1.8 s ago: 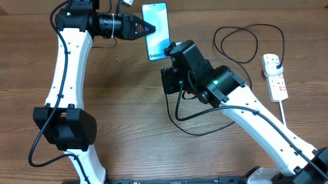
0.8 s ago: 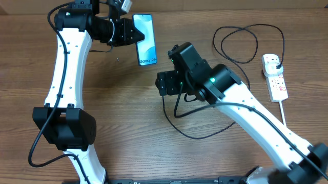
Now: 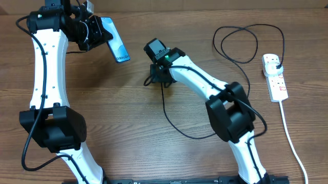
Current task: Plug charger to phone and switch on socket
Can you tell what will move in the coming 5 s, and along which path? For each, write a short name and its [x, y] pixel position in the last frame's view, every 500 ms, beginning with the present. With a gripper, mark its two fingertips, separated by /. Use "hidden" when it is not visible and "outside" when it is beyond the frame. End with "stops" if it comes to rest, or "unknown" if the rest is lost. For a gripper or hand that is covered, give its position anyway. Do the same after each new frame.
Galaxy smartphone with blue screen: [115, 40] [114, 40] [114, 40] [114, 40] [115, 40] [123, 30] [120, 32] [116, 33] [115, 35] stops
robot's left gripper: [111, 37]/[111, 37] [110, 38]/[110, 37] [110, 38]/[110, 37] [110, 38]/[110, 38] [110, 38]/[110, 37] [126, 16]/[126, 16] [128, 9]/[128, 9] [117, 29]/[117, 29] [112, 34]/[112, 33] stops
robot's right gripper: [157, 78]/[167, 78] [161, 81]/[167, 81] [171, 87]/[177, 87] [171, 77]/[177, 78] [172, 78]/[172, 78] [168, 59]/[168, 59] [151, 62]/[151, 62] [152, 84]/[168, 81] [148, 112]/[156, 109] [177, 130]/[177, 130] [181, 140]/[206, 138]

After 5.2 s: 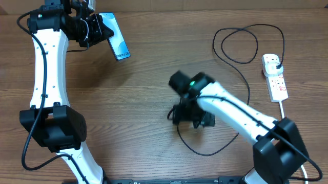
Galaxy smartphone with blue screen: [114, 36] [114, 36] [114, 36] [114, 36] [118, 35] [128, 28] [127, 32] [126, 35] [126, 38] stops
robot's left gripper: [112, 34]/[112, 34] [112, 34]/[112, 34] [112, 34]/[112, 34] [112, 34]/[112, 34] [116, 32]/[116, 32] [128, 20]/[128, 20] [126, 30]/[126, 30] [124, 35]/[124, 35] stops
robot's right gripper: [179, 122]/[203, 123] [183, 91]/[191, 93] [179, 94]/[186, 95] [182, 94]/[184, 94] [182, 94]/[182, 94] [184, 78]/[184, 78] [169, 73]/[191, 74] [161, 81]/[186, 86] [163, 78]/[186, 84] [165, 92]/[188, 95] [172, 109]/[182, 110]

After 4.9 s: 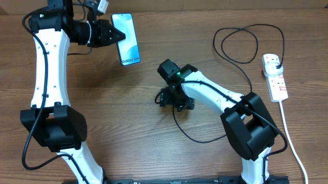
Galaxy smartphone with blue screen: [126, 39] [126, 39] [126, 40] [126, 40] [126, 40] [127, 40] [132, 41] stops
black charger cable: [233, 76] [234, 80] [237, 89] stops
robot's left gripper: [124, 36]/[124, 36] [124, 36]/[124, 36] [124, 37]/[124, 37] [124, 37]/[124, 37] [124, 37]/[124, 37] [127, 37]/[127, 37] [130, 38]/[130, 38] stops
robot's right gripper: [165, 105]/[184, 107] [179, 128]/[179, 128] [196, 152]/[196, 152] [177, 137]/[199, 137] [165, 98]/[192, 101] [167, 84]/[191, 87] [175, 115]/[191, 113] [174, 118]/[186, 115] [175, 118]/[185, 116] [172, 118]/[180, 115] [175, 117]/[177, 116]

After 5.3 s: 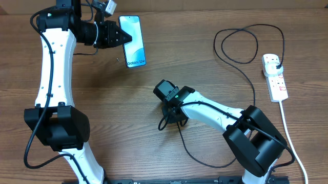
Galaxy smartphone with blue screen: [132, 41] [140, 44] [146, 44] [151, 40] [151, 43] [156, 45] stops
black charger cable: [236, 87] [234, 84] [231, 80] [227, 77] stops
robot's left gripper: [130, 38]/[131, 38] [131, 41]/[131, 41] [146, 39]/[146, 39] [148, 37]/[148, 37] [148, 39]/[148, 39] [154, 42]/[154, 42] [153, 38]/[153, 38] stops
robot's right gripper: [174, 116]/[177, 115] [174, 114]/[174, 114] [159, 97]/[159, 97] [156, 87]/[156, 87] [157, 84]/[157, 84] [157, 84]/[157, 84] [158, 86]/[158, 86] [159, 83]/[159, 83] stops

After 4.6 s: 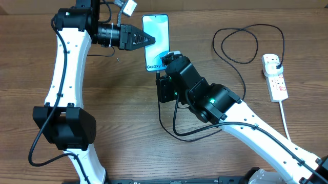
Galaxy smartphone with blue screen: [156, 43] [156, 42] [156, 42] [156, 42] [156, 42] [156, 42] [156, 42] [146, 44] [134, 48] [128, 48] [123, 48]
robot's left gripper: [154, 39]/[154, 39] [154, 39]/[154, 39] [154, 39]/[154, 39] [154, 39]/[154, 39] [154, 39]/[154, 39] [154, 39]/[154, 39] [154, 39]/[154, 39] [145, 39]/[145, 39] [130, 46]/[130, 46] [121, 44]/[121, 44] [114, 45]/[114, 45]
robot's right gripper: [159, 82]/[159, 82] [161, 80]/[161, 80] [158, 85]/[158, 85] [159, 83]/[159, 83] [159, 82]/[159, 82] [159, 81]/[159, 81] [159, 80]/[159, 80] [172, 77]/[191, 79] [160, 69]/[185, 71] [157, 75]/[176, 77] [155, 82]/[166, 82]

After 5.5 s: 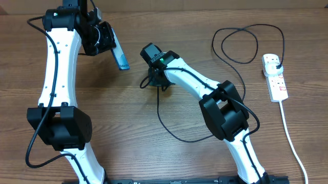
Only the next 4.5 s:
Galaxy smartphone with blue screen: [118, 48] [118, 48] [118, 48] [118, 48] [118, 48] [119, 47] [122, 45] [134, 38] [144, 31] [129, 38]
black charger cable: [227, 76] [230, 80] [232, 82] [232, 82] [232, 82] [232, 82] [232, 81] [229, 78] [225, 75] [225, 75]
robot's left gripper: [114, 45]/[114, 45] [114, 45]/[114, 45] [114, 45]/[114, 45] [114, 45]/[114, 45] [114, 45]/[114, 45] [116, 44]/[116, 44] [116, 44]/[116, 44] [137, 34]/[137, 34] [142, 28]/[142, 28] [127, 36]/[127, 36]
robot's right gripper: [158, 82]/[163, 81] [171, 101]/[171, 101] [168, 99]/[180, 100] [166, 105]/[174, 104] [169, 105]/[172, 104] [170, 103]/[173, 103] [171, 103]/[171, 103] [161, 83]/[161, 83] [152, 79]/[152, 79] [144, 80]/[170, 75]

